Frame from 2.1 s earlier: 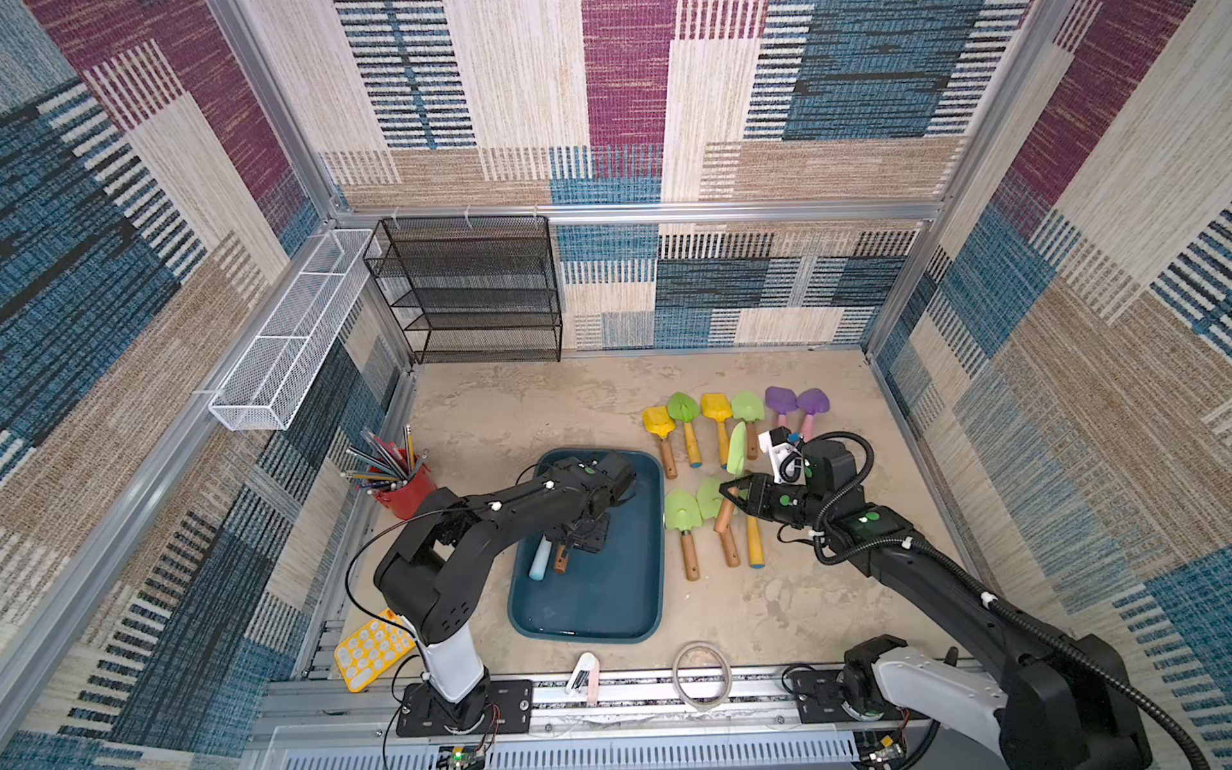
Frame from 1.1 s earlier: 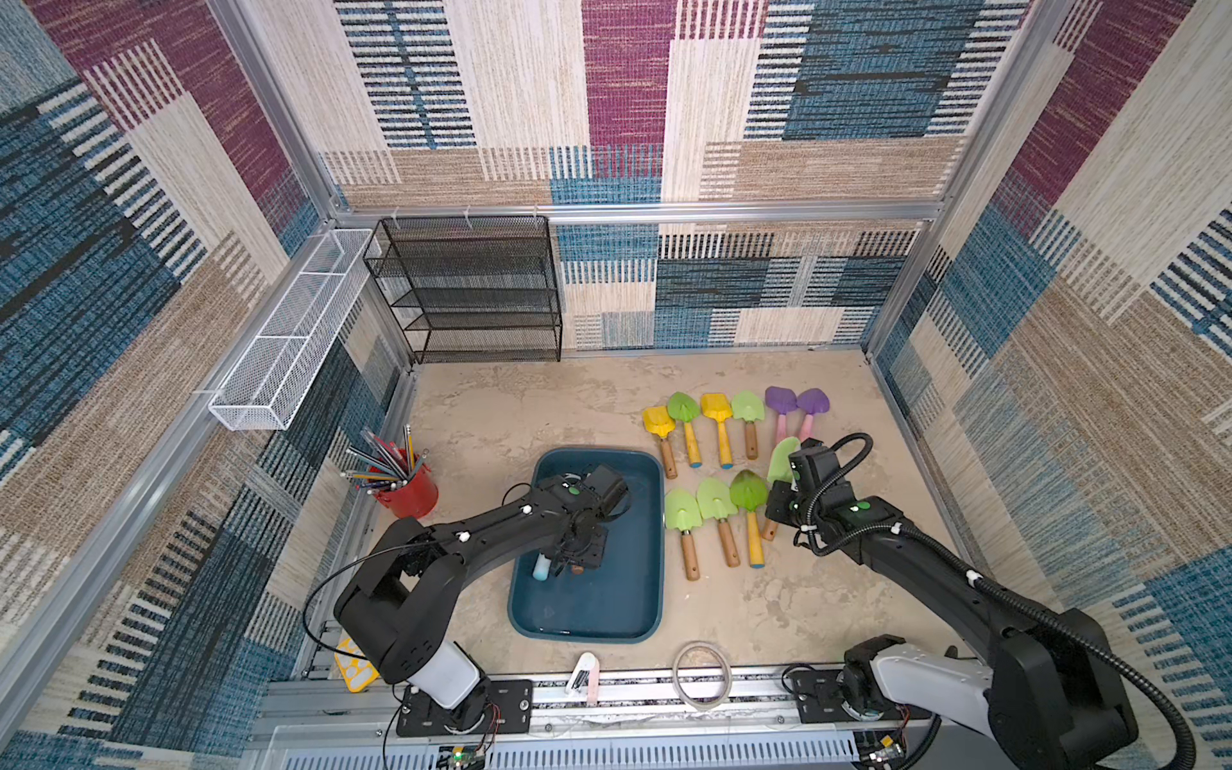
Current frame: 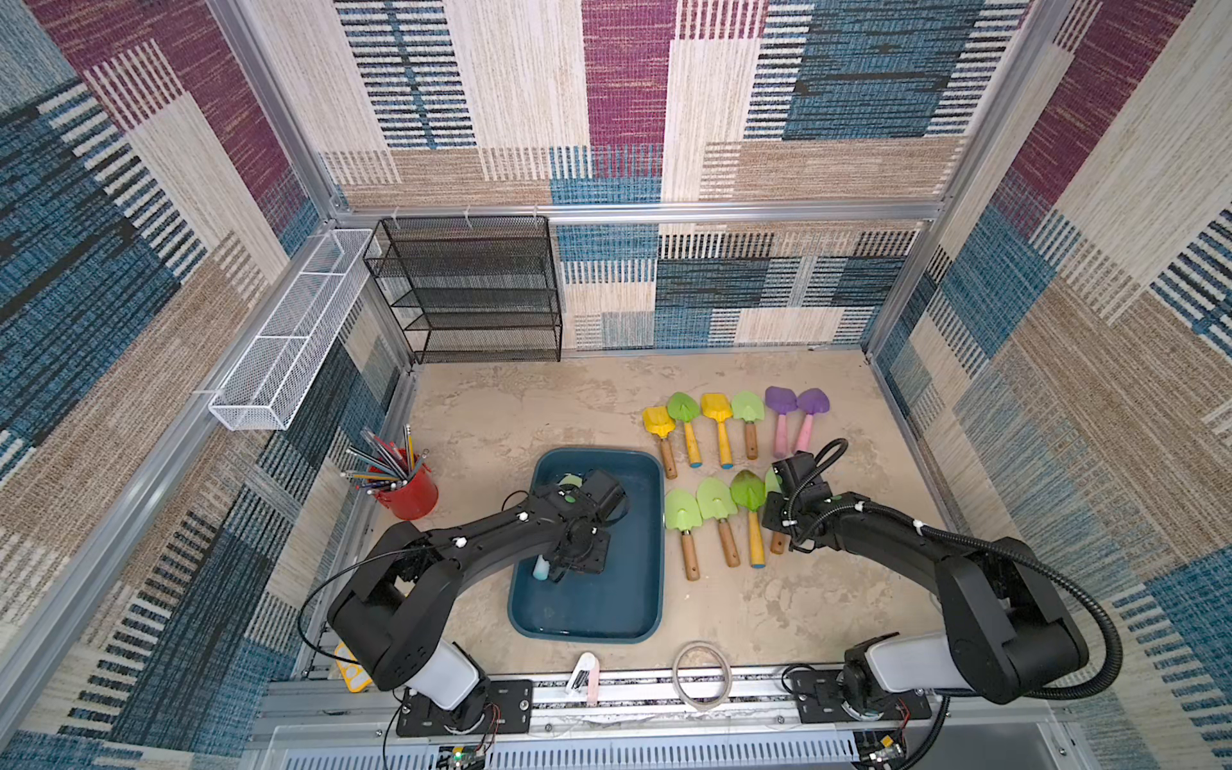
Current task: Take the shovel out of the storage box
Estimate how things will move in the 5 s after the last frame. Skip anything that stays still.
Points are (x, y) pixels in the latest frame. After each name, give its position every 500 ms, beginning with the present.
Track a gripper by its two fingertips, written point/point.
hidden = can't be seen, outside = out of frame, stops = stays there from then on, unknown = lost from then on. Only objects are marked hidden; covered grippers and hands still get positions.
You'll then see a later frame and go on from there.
green shovel with wooden handle: (576, 524) (576, 524) (584, 517) (595, 510) (597, 500) (616, 495) (626, 485) (628, 481) (627, 480) (626, 477) (651, 470)
robot's left gripper: (572, 558)/(594, 562) (575, 555)/(594, 559) (577, 557)/(589, 559) (581, 547)/(593, 548) (593, 540)/(603, 537) (621, 532)/(627, 526) (633, 521)/(637, 515) (636, 520)/(638, 514) (637, 519)/(639, 513) (632, 522)/(641, 507) (582, 528)/(607, 518)
robot's right gripper: (774, 513)/(787, 517) (775, 496)/(795, 502) (775, 489)/(795, 494) (761, 479)/(780, 485) (710, 485)/(725, 488) (664, 494)/(670, 496) (641, 494)/(645, 498) (629, 491)/(631, 496) (621, 491)/(621, 495) (621, 489)/(621, 493) (643, 474)/(643, 477)

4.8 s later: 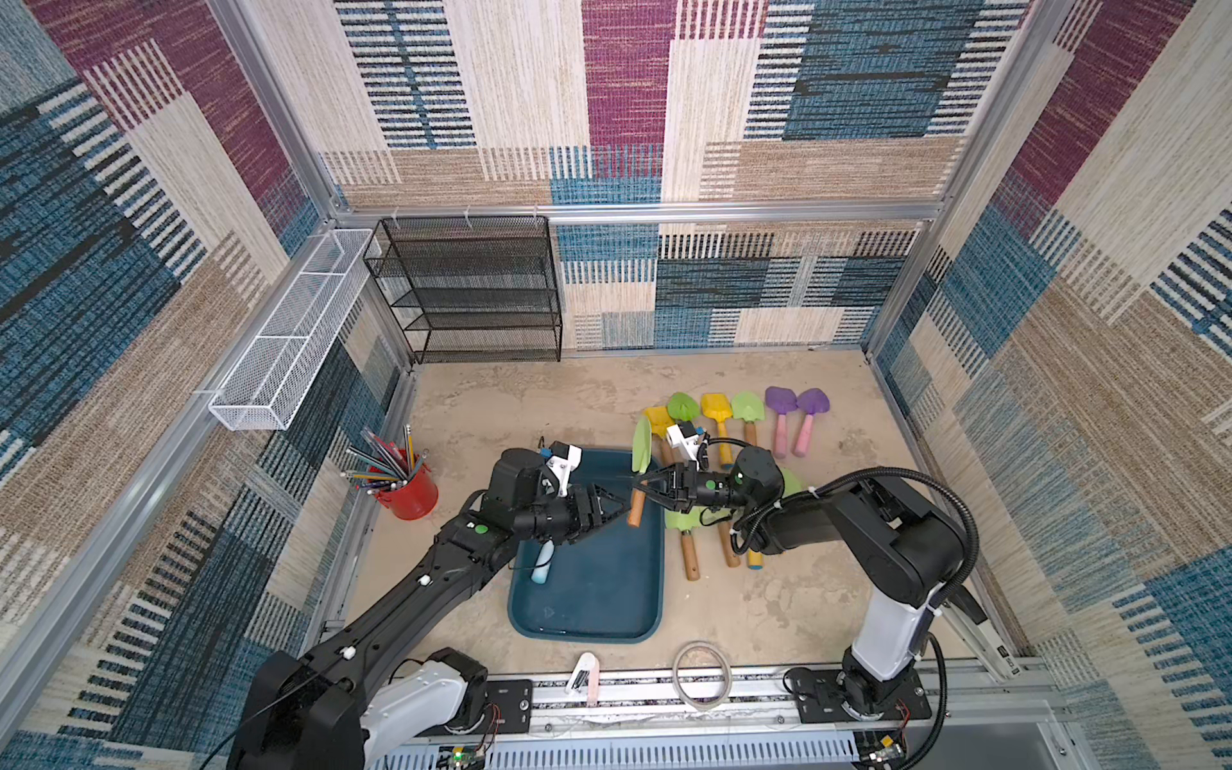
green shovel with wooden handle: (639, 472) (670, 468) (701, 464) (745, 454) (776, 464) (805, 477) (815, 492) (818, 498) stops
robot's left gripper: (611, 517)/(629, 505) (552, 540)/(581, 533) (536, 550)/(569, 547) (535, 553)/(568, 554) (547, 560)/(577, 561) (560, 562)/(588, 563) (563, 563)/(590, 565) (563, 565)/(590, 566) (563, 564)/(590, 566) (563, 565)/(587, 566) (570, 566)/(578, 566)
robot's right gripper: (633, 482)/(633, 485) (660, 473)/(663, 475) (692, 474)/(699, 476) (736, 469)/(745, 471) (766, 474)/(776, 477) (798, 488)/(809, 492) (807, 506)/(817, 511) (811, 508)/(821, 513) (809, 508)/(824, 516) (812, 484)/(830, 494) (800, 487)/(817, 496)

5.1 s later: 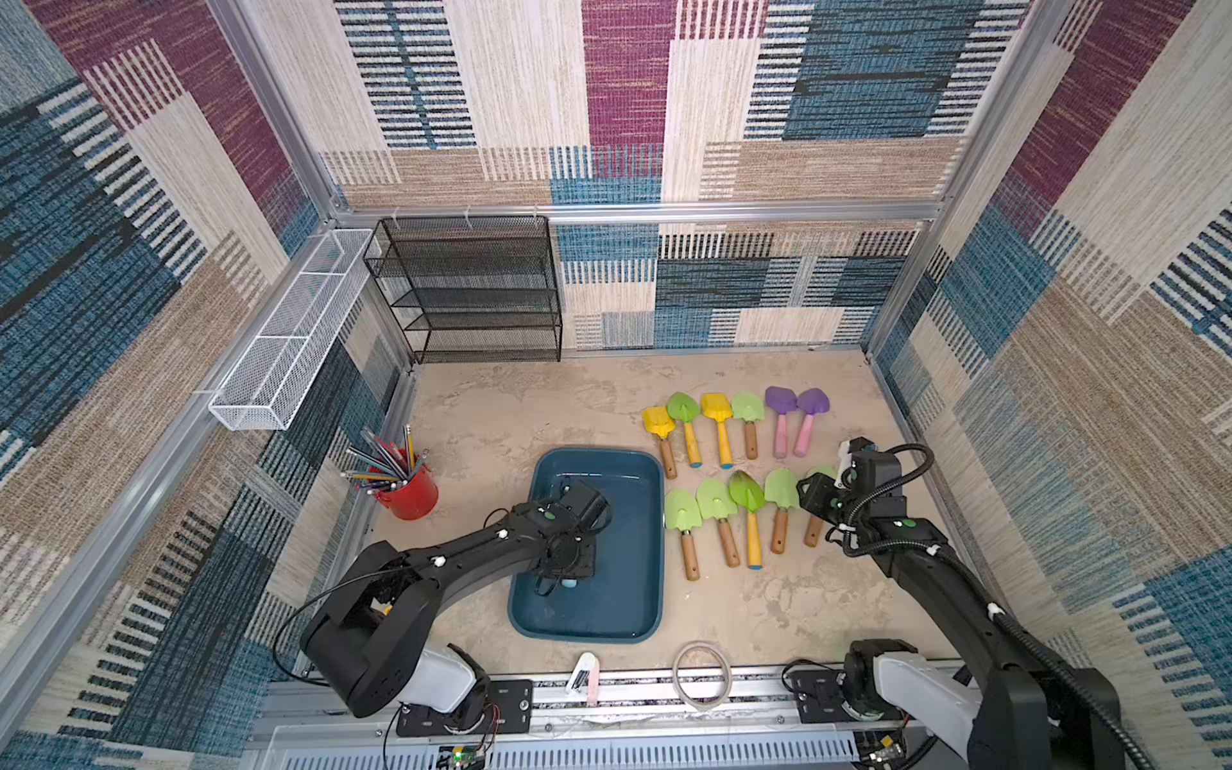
light blue shovel: (568, 533) (580, 521) (592, 509) (604, 497) (616, 485) (620, 481) (622, 483) (623, 482) (637, 473) (679, 453) (745, 447)
robot's left gripper: (569, 567)/(581, 567) (581, 553)/(593, 553) (590, 541)/(600, 537) (612, 528)/(619, 522) (624, 517)/(628, 511) (628, 514)/(631, 509) (629, 516)/(633, 510) (629, 518)/(634, 509) (614, 512)/(627, 503) (580, 515)/(601, 508) (556, 511)/(581, 505)
robot's right gripper: (798, 485)/(815, 493) (773, 466)/(791, 473) (723, 468)/(735, 471) (666, 483)/(674, 487) (635, 490)/(641, 495) (624, 483)/(627, 490) (616, 482)/(617, 487) (616, 482)/(616, 486) (629, 474)/(629, 477) (668, 449)/(671, 452) (731, 443)/(738, 446)

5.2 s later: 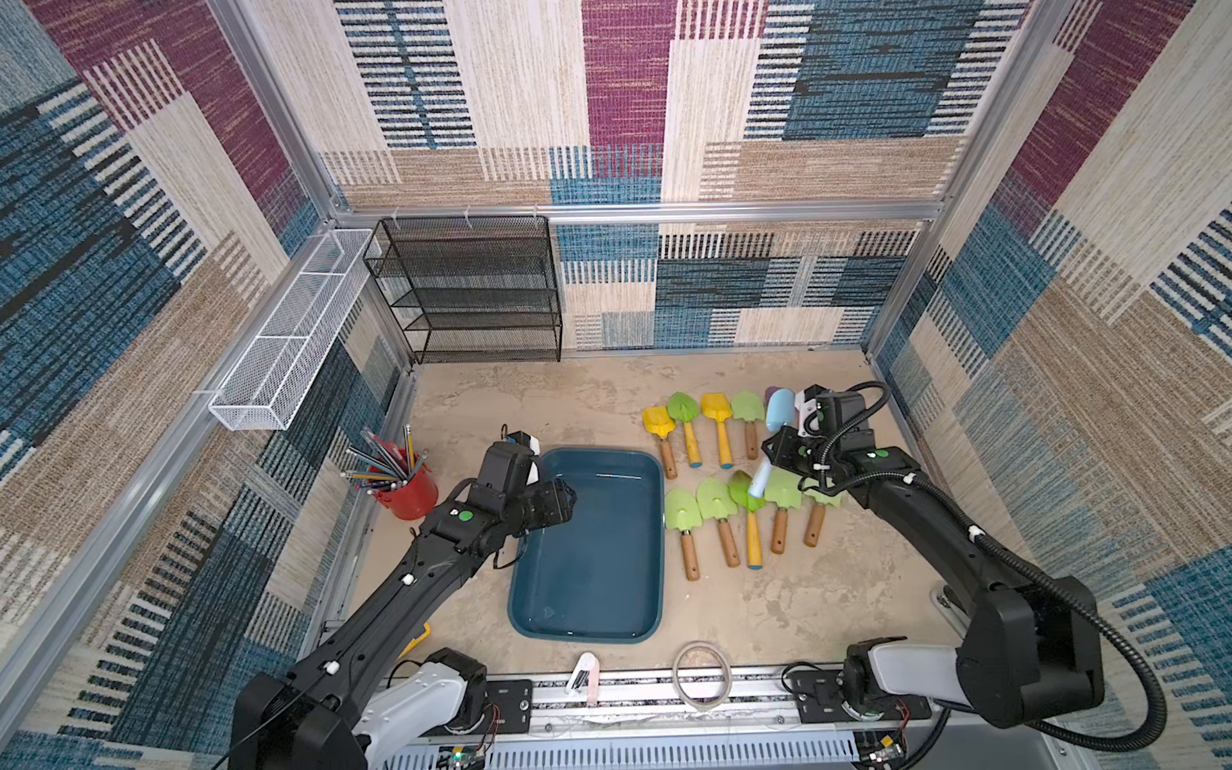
light blue shovel: (772, 445) (821, 458) (855, 484) (854, 494) (853, 493) (853, 493) (853, 493) (853, 493) (853, 493) hidden hidden
robot's left gripper: (550, 502)/(575, 496) (541, 488)/(566, 481) (542, 491)/(565, 484) (544, 495)/(567, 487) (545, 495)/(568, 487) (534, 496)/(567, 484) (500, 481)/(542, 463) (456, 479)/(504, 459) (448, 484)/(496, 472) (465, 466)/(510, 463) (474, 459)/(518, 460)
robot's right gripper: (763, 445)/(771, 448) (826, 457)/(835, 461) (857, 485)/(867, 490) (850, 495)/(859, 500) (844, 489)/(861, 499) (841, 455)/(874, 476) (818, 432)/(857, 457) (814, 426)/(857, 447) (813, 432)/(858, 446) (810, 441)/(856, 448) (801, 450)/(847, 453)

